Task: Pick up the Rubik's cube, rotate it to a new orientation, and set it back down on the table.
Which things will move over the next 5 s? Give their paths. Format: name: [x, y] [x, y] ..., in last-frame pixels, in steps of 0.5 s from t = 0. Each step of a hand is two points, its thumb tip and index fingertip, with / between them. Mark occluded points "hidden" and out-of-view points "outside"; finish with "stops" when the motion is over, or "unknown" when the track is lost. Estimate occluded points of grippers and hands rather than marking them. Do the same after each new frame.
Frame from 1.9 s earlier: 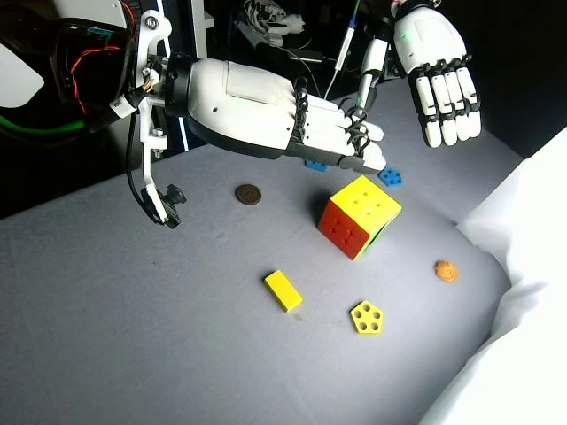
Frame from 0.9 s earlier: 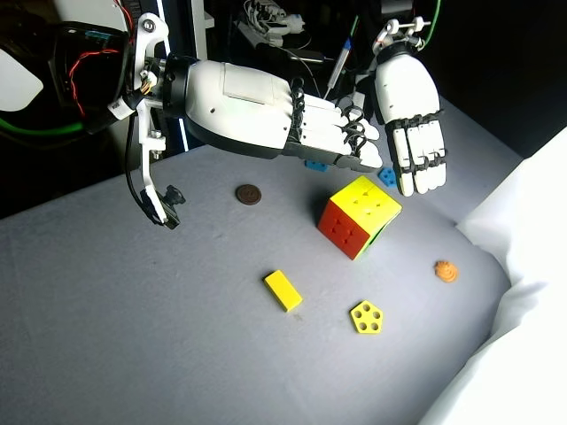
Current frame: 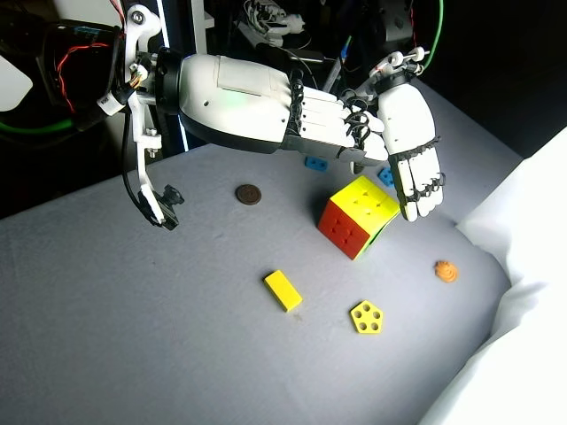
left robot hand: [310, 124]/[383, 127] [310, 125]/[383, 129] [310, 125]/[382, 130] [310, 125]/[382, 130] [310, 125]/[382, 129] [310, 125]/[382, 129] [311, 124]/[383, 128] [311, 124]/[382, 129] [310, 125]/[382, 129] [306, 134]/[377, 145] [299, 144]/[375, 158]
right robot hand: [355, 172]/[411, 220] [356, 176]/[411, 226] [351, 184]/[403, 234] [347, 186]/[403, 236] [344, 189]/[404, 237] [345, 191]/[401, 239] [340, 197]/[405, 245] [340, 197]/[405, 246] [339, 198]/[406, 247] [340, 199]/[392, 243] [335, 188]/[383, 236]

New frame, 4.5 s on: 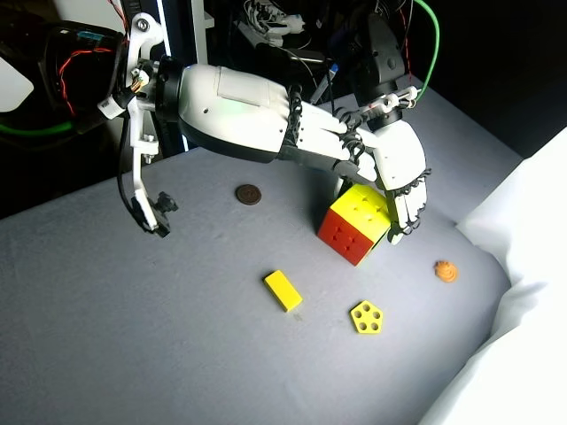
Rubik's cube: [357, 223] [349, 213] [354, 202] [359, 190] [357, 190] [358, 189] [360, 188] [362, 188] [363, 187] stops
left robot hand: [306, 134]/[377, 145] [299, 144]/[375, 158] [294, 142]/[371, 155] [288, 139]/[367, 151] [281, 147]/[342, 158] [281, 150]/[337, 159] [284, 151]/[337, 159] [285, 152]/[337, 161] [284, 153]/[336, 162] [283, 155]/[333, 165] [284, 159]/[332, 168]
right robot hand: [340, 199]/[392, 243] [335, 188]/[383, 236] [340, 170]/[391, 226] [345, 153]/[399, 216] [342, 152]/[396, 215] [342, 152]/[398, 214] [344, 152]/[401, 213] [344, 152]/[401, 213] [345, 153]/[403, 213] stops

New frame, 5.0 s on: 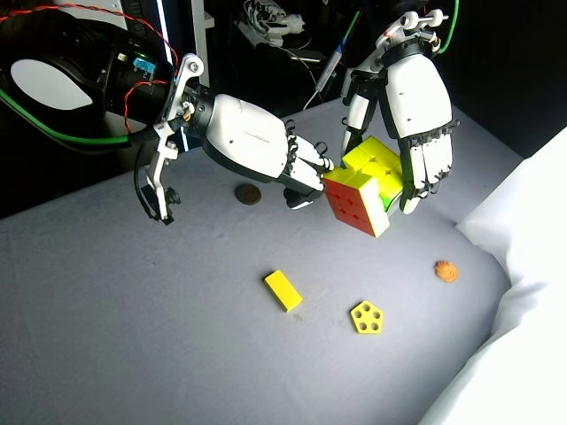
left robot hand: [284, 159]/[332, 168] [284, 161]/[330, 171] [285, 164]/[331, 175] [286, 167]/[332, 179] [287, 169]/[332, 182] [288, 174]/[332, 186] [289, 177]/[333, 188] [286, 178]/[330, 190] [283, 178]/[325, 193] [279, 179]/[320, 196] [270, 185]/[313, 205]

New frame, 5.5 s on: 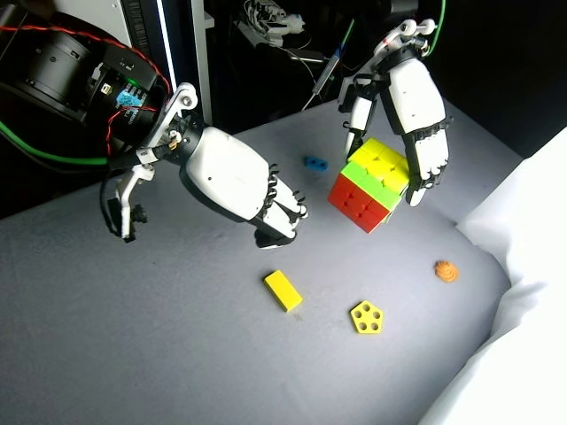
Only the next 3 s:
Rubik's cube: [370, 184] [361, 193] [351, 203] [348, 206] [346, 207] stops
left robot hand: [260, 191]/[306, 214] [264, 188]/[313, 213] [267, 184]/[319, 211] stops
right robot hand: [350, 158]/[413, 205] [340, 168]/[400, 213] [330, 179]/[386, 221] [327, 184]/[391, 224] [315, 180]/[392, 222] [315, 167]/[402, 213] [312, 138]/[384, 194]

